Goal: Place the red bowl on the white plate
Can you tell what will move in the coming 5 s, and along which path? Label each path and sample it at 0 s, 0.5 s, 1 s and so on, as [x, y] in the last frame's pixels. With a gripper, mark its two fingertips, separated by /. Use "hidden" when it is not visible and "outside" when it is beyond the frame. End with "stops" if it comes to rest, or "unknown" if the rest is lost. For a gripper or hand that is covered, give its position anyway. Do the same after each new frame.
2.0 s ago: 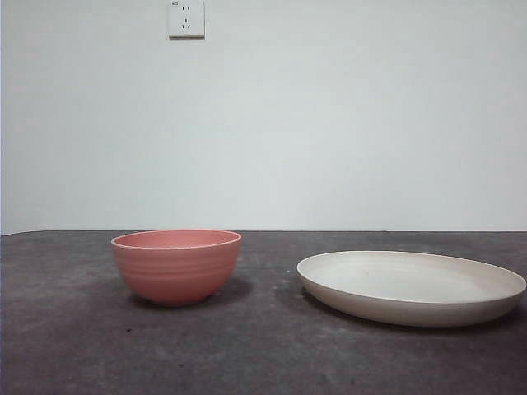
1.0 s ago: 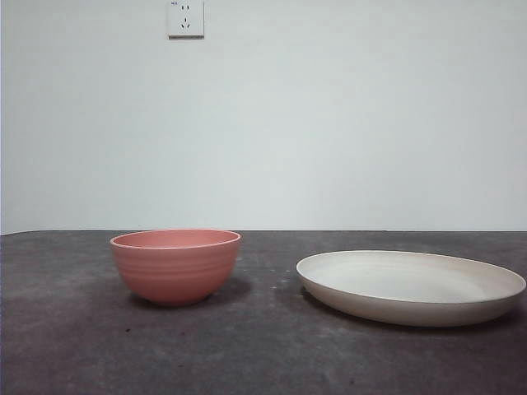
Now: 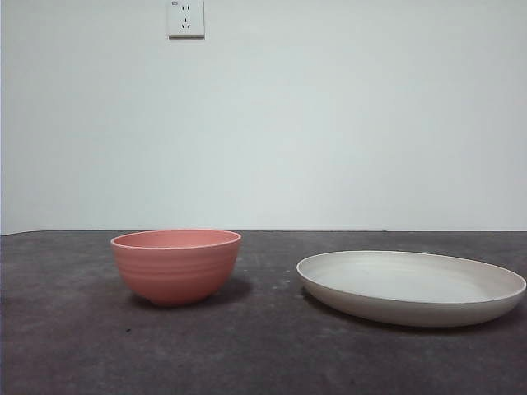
red bowl: [176, 267] [176, 267] [176, 267] [176, 267] [176, 267] [176, 267] [176, 267] [176, 267] [174, 266] [170, 265] [180, 235]
left gripper: outside outside outside outside outside [57, 102]/[106, 64] [98, 182]/[150, 166] [103, 236]/[155, 228] [108, 254]/[150, 247] [118, 252]/[136, 250] [133, 222]/[142, 221]

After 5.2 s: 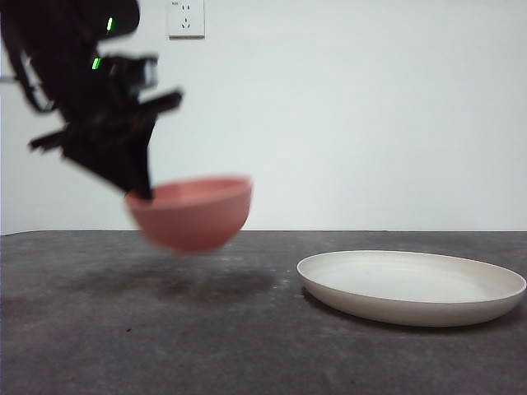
red bowl: [189, 213] [281, 124] [343, 172] [389, 231] [406, 262] [410, 266] stops
left gripper: [142, 200]/[150, 199] [225, 120]/[234, 115] [287, 166]/[296, 163] [329, 222]/[337, 221] [333, 246]/[356, 242] [302, 152]/[345, 135] [245, 30]/[283, 4] [185, 35]/[218, 0] [160, 39]/[191, 0] stops

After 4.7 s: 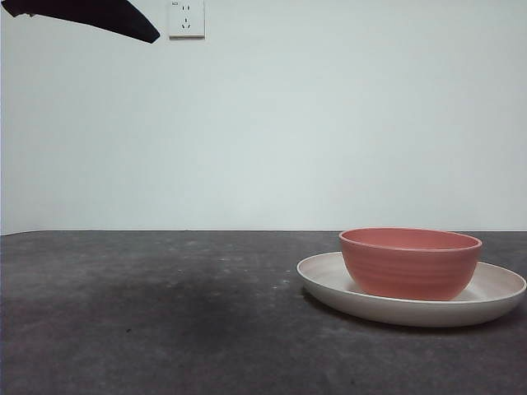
red bowl: [410, 266] [410, 266] [410, 266] [410, 266] [410, 266] [411, 266] [386, 237] [321, 220] [272, 246] [262, 263] [263, 265]
white plate: [411, 288] [411, 288] [411, 288] [411, 288] [411, 288] [412, 288] [387, 259] [322, 243] [272, 269] [264, 287] [264, 289]
right gripper: outside [510, 120]/[525, 134] [484, 203]/[524, 214] [477, 247]/[512, 252] [480, 278]/[502, 279] [490, 286]/[499, 285] [466, 254]/[475, 254] [404, 240]/[414, 241] [359, 265]/[368, 266] [345, 264]/[366, 273] [368, 163]/[393, 179]

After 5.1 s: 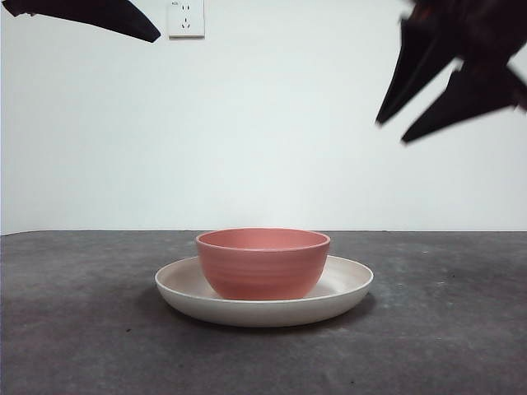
left gripper: [157, 38]/[188, 0] [157, 38]/[188, 0] [154, 39]/[184, 0] [159, 27]/[174, 5] [164, 18]/[170, 9] outside outside outside outside outside outside
right gripper: [378, 123]/[403, 142] [407, 37]/[428, 71] [420, 9]/[437, 44] [425, 19]/[434, 37] [427, 24]/[431, 32] stops

